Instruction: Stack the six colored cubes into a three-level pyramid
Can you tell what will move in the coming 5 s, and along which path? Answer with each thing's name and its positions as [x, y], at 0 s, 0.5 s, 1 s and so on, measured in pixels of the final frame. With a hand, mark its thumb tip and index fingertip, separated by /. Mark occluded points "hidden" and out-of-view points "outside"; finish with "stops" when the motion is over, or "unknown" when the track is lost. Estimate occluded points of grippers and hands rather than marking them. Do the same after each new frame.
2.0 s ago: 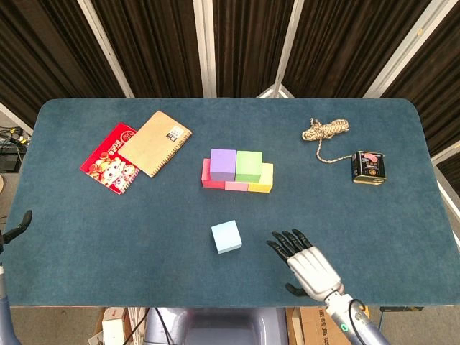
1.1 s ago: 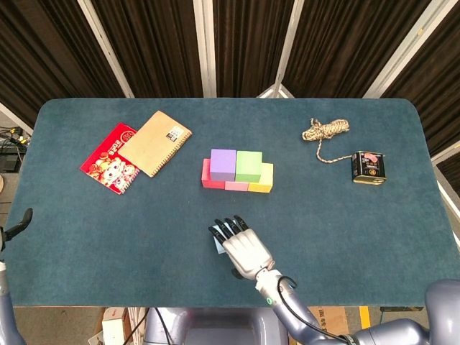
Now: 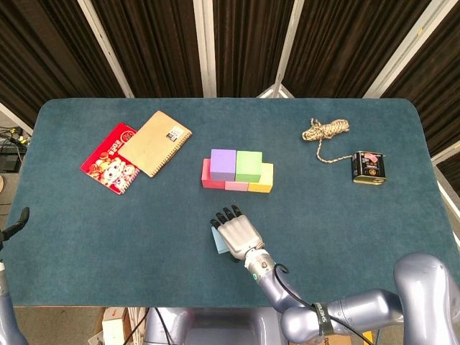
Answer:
light blue cube: [226, 236] [226, 236] [227, 237] [227, 238] [235, 232] [259, 217] [293, 197] [293, 178] [263, 157] [238, 157] [231, 151]
left robot hand: [27, 208]/[0, 171] [29, 209]/[0, 171] [30, 209]/[0, 171] [32, 209]/[0, 171] [32, 209]/[0, 171] [29, 209]/[0, 171] [27, 209]/[0, 172] [27, 211]/[1, 172] [26, 216]/[4, 173] [29, 220]/[11, 177] [28, 221]/[11, 178]
right robot hand: [232, 257]/[212, 221] [234, 255]/[213, 219] [232, 254]/[214, 220] [231, 254]/[215, 221] [239, 248]/[224, 216] [262, 233]/[251, 200] [294, 213]/[286, 177] [292, 194]/[287, 156] [263, 171]/[258, 133] [238, 173]/[232, 134] [231, 167]/[225, 129]

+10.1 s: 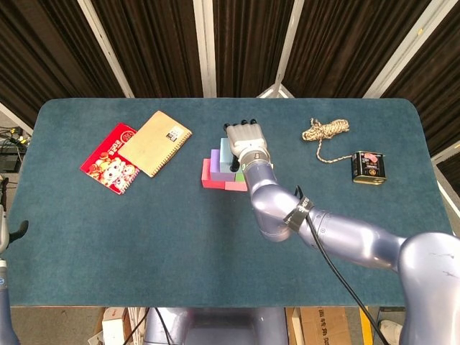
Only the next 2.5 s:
left robot hand: [27, 221]/[7, 178] [26, 221]/[6, 178] [29, 221]/[11, 178] [29, 221]/[8, 177] [31, 224]/[11, 180] [30, 234]/[9, 188]
right robot hand: [234, 170]/[225, 127] [230, 171]/[221, 121] [251, 169]/[241, 112] [310, 185]/[308, 124] [355, 221]/[368, 167] [365, 246]/[376, 199]

